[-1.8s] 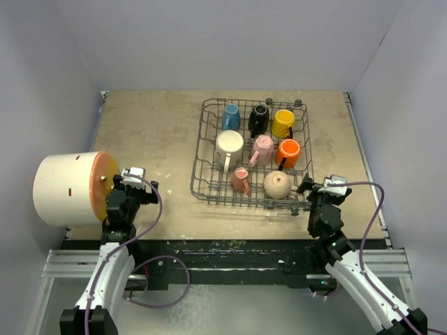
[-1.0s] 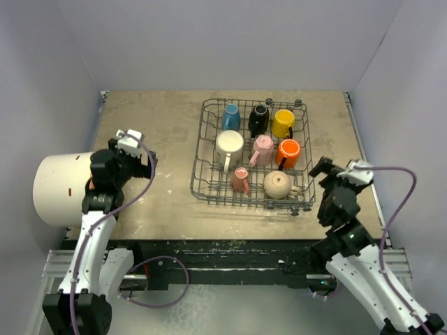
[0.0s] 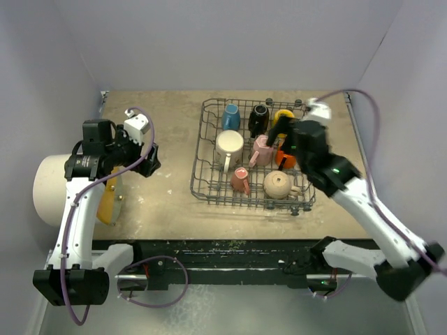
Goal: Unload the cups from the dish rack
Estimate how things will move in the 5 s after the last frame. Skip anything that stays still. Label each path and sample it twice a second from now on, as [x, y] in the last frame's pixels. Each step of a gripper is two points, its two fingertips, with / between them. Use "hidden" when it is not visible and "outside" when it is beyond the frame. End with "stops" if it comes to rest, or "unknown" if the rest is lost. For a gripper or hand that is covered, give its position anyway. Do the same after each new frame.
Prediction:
small salmon mug: [240, 181] [240, 181] [240, 181] [240, 179] [233, 173] [213, 174] [200, 169] [192, 168] [179, 166] [175, 156] [176, 140]
robot's left gripper: [139, 151]/[160, 164] [138, 150]/[159, 163] [138, 150]/[159, 163] [138, 149]/[159, 163] [142, 155]/[162, 170] [159, 157]/[172, 181] [167, 156]/[176, 181] [169, 153]/[176, 175] [173, 152]/[177, 164] [174, 155]/[175, 159] [170, 139]/[173, 140]
robot's right gripper: [268, 133]/[294, 139] [230, 178]/[254, 175] [234, 190]/[250, 187] [239, 190]/[243, 189] [235, 174]/[238, 174] [211, 175]/[213, 175] [198, 180]/[199, 182] [192, 178]/[192, 180] [177, 176]/[177, 178] [181, 174]/[178, 185] [231, 149]/[243, 165]

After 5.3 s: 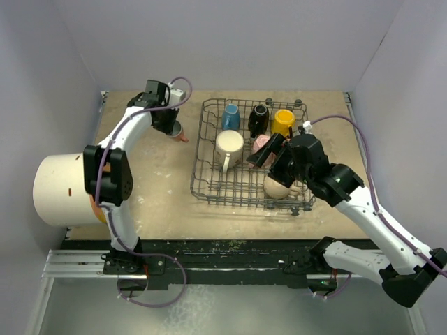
small salmon mug: [177, 131] [182, 128] [185, 125] stops
round beige mug: [279, 185] [279, 185] [279, 185] [278, 185] [275, 184] [272, 183] [265, 182] [264, 182] [264, 182] [265, 182] [268, 179]
robot's left gripper: [169, 131]/[172, 132] [174, 125]/[177, 127] [172, 121]/[183, 126] [162, 103]/[182, 113] [156, 118]/[177, 130] [153, 124]/[174, 138] [154, 126]/[175, 140] [154, 128]/[175, 142] stops
robot's right gripper: [249, 159]/[268, 173] [271, 182]/[295, 194] [274, 192]/[300, 200] [271, 185]/[297, 193] [274, 177]/[299, 185] [264, 178]/[287, 184] [250, 184]/[273, 190] [270, 180]/[292, 187] [263, 192]/[278, 195] [266, 198]/[274, 199] [267, 198]/[269, 198]

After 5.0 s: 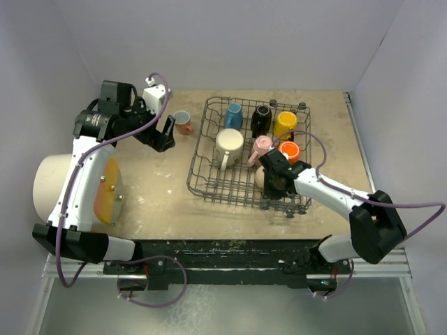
round beige mug: [268, 179] [265, 168] [242, 154] [210, 150] [189, 155] [182, 157] [176, 155] [165, 146] [159, 140] [154, 133] [154, 129]
robot's left gripper: [155, 130]/[175, 144] [159, 145]/[176, 162] [166, 153]/[178, 177] [169, 143]/[180, 171] [170, 135]/[181, 159] [173, 138]/[174, 139] [168, 140]/[168, 140] [150, 140]/[150, 140] [146, 137]/[146, 137] [142, 125]/[143, 126] [134, 113]/[150, 124]
robot's right gripper: [267, 197]/[268, 197] [266, 181]/[270, 182] [239, 166]/[242, 167] [211, 165]/[212, 167] [187, 174]/[187, 176] [178, 177]/[178, 179] [198, 161]/[202, 177] [232, 168]/[246, 185] [241, 170]/[257, 186] [241, 173]/[261, 188] [257, 179]/[278, 193]

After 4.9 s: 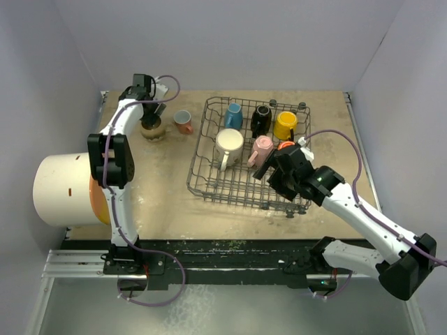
large cream mug with green interior: [229, 148] [229, 148] [229, 148] [229, 150] [230, 150] [230, 151] [230, 151] [230, 151] [230, 151] [232, 151] [246, 152]
wire dish rack: [251, 154] [251, 154] [251, 154] [254, 154] [254, 154] [255, 154] [255, 154] [255, 154] [255, 154] [257, 154] [272, 156]
blue mug: [233, 117] [233, 117] [233, 117] [230, 118] [230, 119] [229, 119] [229, 119] [229, 119] [229, 119] [231, 120] [243, 121]
black mug: [261, 121] [261, 121] [260, 121] [258, 120] [257, 120] [256, 120] [256, 120] [256, 120] [256, 120] [258, 120] [271, 121]
yellow mug: [285, 126] [285, 126] [284, 125] [282, 123] [281, 123] [281, 122] [281, 122] [281, 122] [281, 122] [282, 122] [295, 123]
light pink faceted mug: [261, 151] [261, 151] [261, 151] [262, 151] [262, 151] [262, 151] [262, 151] [262, 151] [262, 151] [264, 151] [277, 151]
orange mug: [287, 156] [287, 156] [287, 155] [288, 153] [288, 153] [288, 152] [288, 152] [288, 152] [288, 152] [290, 152] [302, 153]
robot's left gripper: [135, 114]/[150, 124] [122, 103]/[145, 117] [141, 154]/[159, 169] [167, 162]/[183, 176] [179, 150]/[194, 164] [197, 143]/[211, 158] [196, 134]/[204, 141] [185, 140]/[188, 142] [189, 146]/[191, 148] [193, 148]/[195, 150] [205, 152]/[208, 155]
robot's right gripper: [255, 176]/[275, 190] [270, 182]/[290, 197] [292, 180]/[309, 199] [301, 178]/[318, 199] [300, 191]/[317, 211] [299, 196]/[315, 216] [300, 189]/[315, 208] [301, 146]/[306, 151] [299, 133]/[299, 133] [305, 142]/[305, 142] [319, 146]/[319, 146]

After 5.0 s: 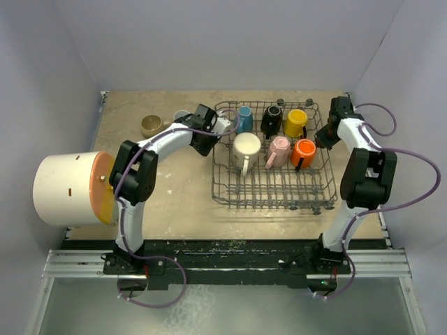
large cream mug with green interior: [247, 152] [253, 153] [253, 153] [253, 153] [253, 153] hidden [251, 149] [239, 150] [227, 156] [213, 163] [200, 158]
robot's left gripper: [206, 153]/[209, 155] [198, 141]/[211, 153] [165, 132]/[184, 149] [158, 146]/[176, 164] [156, 149]/[175, 167] [153, 152]/[171, 170] [153, 149]/[171, 169] [161, 148]/[176, 172] [176, 153]/[184, 182] [183, 155]/[189, 185] [176, 155]/[188, 183]
robot's right gripper: [319, 147]/[319, 147] [328, 128]/[338, 139] [249, 146]/[274, 154] [238, 174]/[261, 177] [241, 173]/[255, 174] [247, 169]/[250, 170] [248, 161]/[251, 162] [235, 159]/[239, 161] [219, 157]/[221, 159] [201, 159]/[202, 161] [183, 143]/[184, 146]

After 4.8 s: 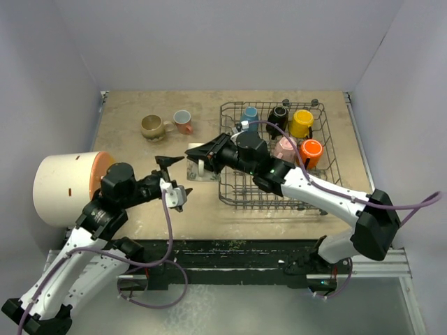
large cream mug with green interior: [203, 163] [195, 154] [187, 145] [182, 141] [182, 145] [185, 147] [187, 155] [188, 158] [191, 156] [194, 154] [194, 154]
robot's left gripper: [185, 158]/[192, 187] [172, 152]/[187, 178] [172, 143]/[182, 156] [165, 129]/[175, 141] [169, 129]/[171, 131] [173, 138]/[175, 140] [180, 137]/[181, 140] [183, 149]/[184, 151] [184, 147]/[185, 149] [187, 134]/[192, 144] [169, 108]/[184, 130]
robot's right gripper: [187, 151]/[188, 154] [179, 135]/[179, 138] [169, 128]/[169, 131] [164, 121]/[163, 124] [175, 125]/[173, 129] [193, 132]/[189, 156] [241, 139]/[247, 162] [271, 145]/[291, 163] [277, 160]/[299, 176] [282, 162]/[305, 178] [281, 160]/[305, 173]

